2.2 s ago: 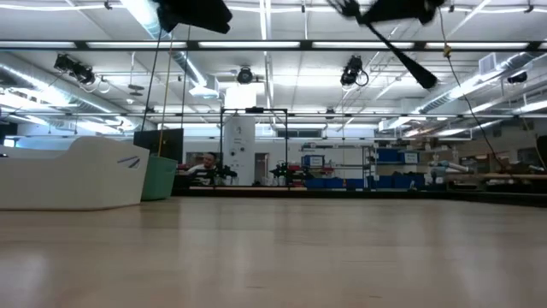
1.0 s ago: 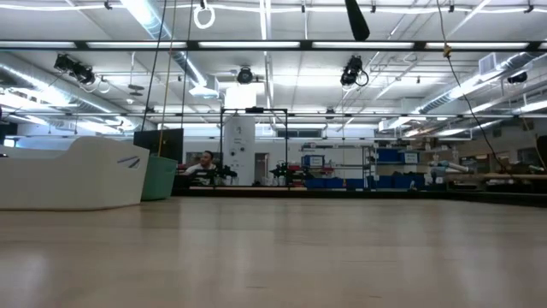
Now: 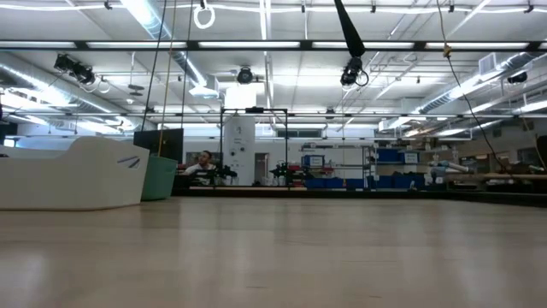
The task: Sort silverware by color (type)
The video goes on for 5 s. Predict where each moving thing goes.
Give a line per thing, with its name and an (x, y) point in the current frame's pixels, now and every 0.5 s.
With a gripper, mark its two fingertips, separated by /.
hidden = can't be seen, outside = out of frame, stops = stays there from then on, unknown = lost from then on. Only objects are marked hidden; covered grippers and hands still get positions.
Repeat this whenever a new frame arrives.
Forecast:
black plastic fork: (340, 5) (304, 5) (131, 0) hidden hidden hidden hidden hidden hidden hidden hidden
robot's left gripper: outside outside outside outside outside outside outside outside (119, 64)/(100, 54) (86, 130)/(64, 124) (68, 158)/(46, 153)
robot's right gripper: outside outside outside outside outside outside outside outside (378, 3)/(377, 7) (393, 56)/(391, 58) (402, 88)/(400, 90)

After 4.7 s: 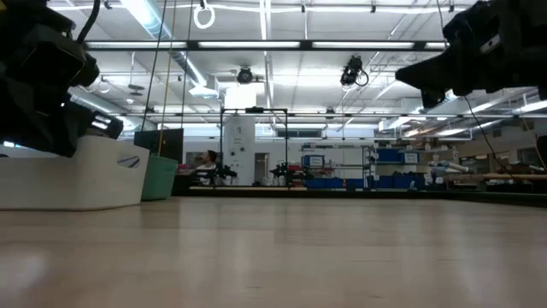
robot's left gripper: (73, 151)/(51, 146) (68, 158)/(46, 154) (84, 163)/(65, 160) (106, 151)/(92, 146) (107, 149)/(93, 144) (111, 126)/(97, 119) (115, 32)/(101, 19) (130, 5)/outside outside outside outside
robot's right gripper: (396, 70)/(394, 72) (406, 102)/(404, 104) (406, 119)/(404, 120) (406, 118)/(404, 119) (406, 118)/(404, 119) (408, 79)/(407, 80) (421, 40)/(419, 43) (435, 16)/(433, 19) (436, 14)/(434, 17) (446, 1)/(443, 5) (445, 2)/(442, 6)

